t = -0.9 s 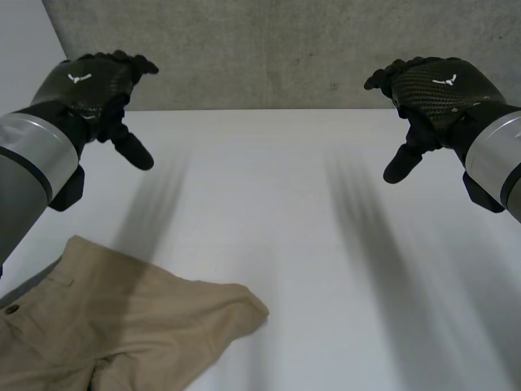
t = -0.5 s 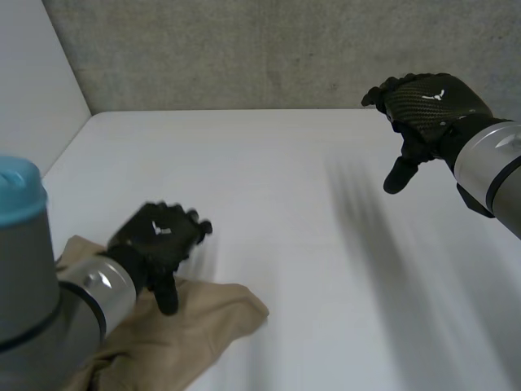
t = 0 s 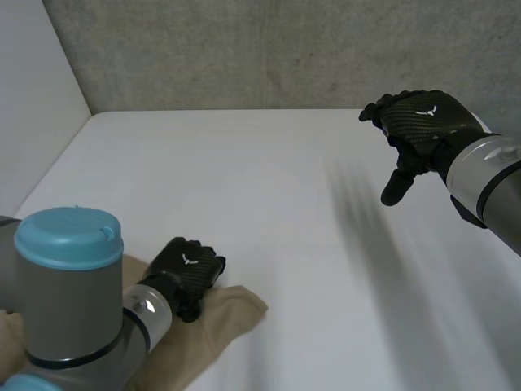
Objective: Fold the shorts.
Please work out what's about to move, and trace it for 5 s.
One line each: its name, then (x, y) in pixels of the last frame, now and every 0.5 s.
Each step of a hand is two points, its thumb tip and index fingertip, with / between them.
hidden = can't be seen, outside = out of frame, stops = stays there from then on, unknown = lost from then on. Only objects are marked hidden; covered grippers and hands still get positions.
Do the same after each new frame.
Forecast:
khaki shorts: (116, 336) (177, 296) (229, 253) (248, 239) (247, 242) (247, 242) (247, 243) (246, 232) (245, 222) (244, 212) (285, 130)
left robot hand: (193, 315)/(221, 268) (259, 149)/(278, 103) (168, 183)/(173, 129) (131, 192)/(128, 123) (133, 203)/(128, 138) (137, 228)/(131, 181) (141, 252)/(134, 225) (137, 226)/(134, 197) (134, 200)/(134, 170) (130, 174)/(133, 143) (104, 43)/(110, 20)
right robot hand: (387, 202)/(361, 118) (398, 178)/(375, 86) (408, 168)/(387, 74) (393, 192)/(364, 104) (368, 218)/(336, 144) (345, 231)/(323, 171) (323, 244)/(310, 199) (330, 215)/(317, 171) (337, 185)/(325, 143) (344, 155)/(332, 115) outside

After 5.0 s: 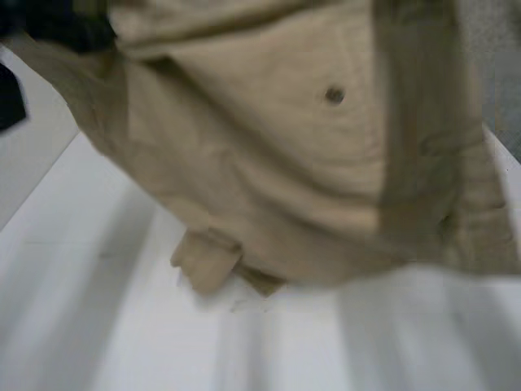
khaki shorts: (285, 130) (274, 153) (263, 177) (251, 209) (240, 241) (246, 259) (265, 266) (283, 274) (285, 263) (288, 251) (290, 240)
left robot hand: (104, 43)/(110, 20) (132, 123)/(138, 99) (155, 190)/(162, 165) (155, 205)/(164, 179) (155, 220)/(166, 194) (164, 243)/(179, 214) (180, 272)/(198, 238) (195, 300)/(217, 262) (199, 265)/(223, 216) (204, 230)/(229, 171) (209, 195)/(234, 125)
right robot hand: outside outside (363, 201)/(347, 172) (344, 276)/(325, 224) (326, 350)/(303, 276) (348, 353)/(324, 283) (397, 309)/(373, 258) (446, 265)/(422, 234) (424, 244)/(405, 207) (402, 223)/(387, 181) (380, 202)/(369, 155)

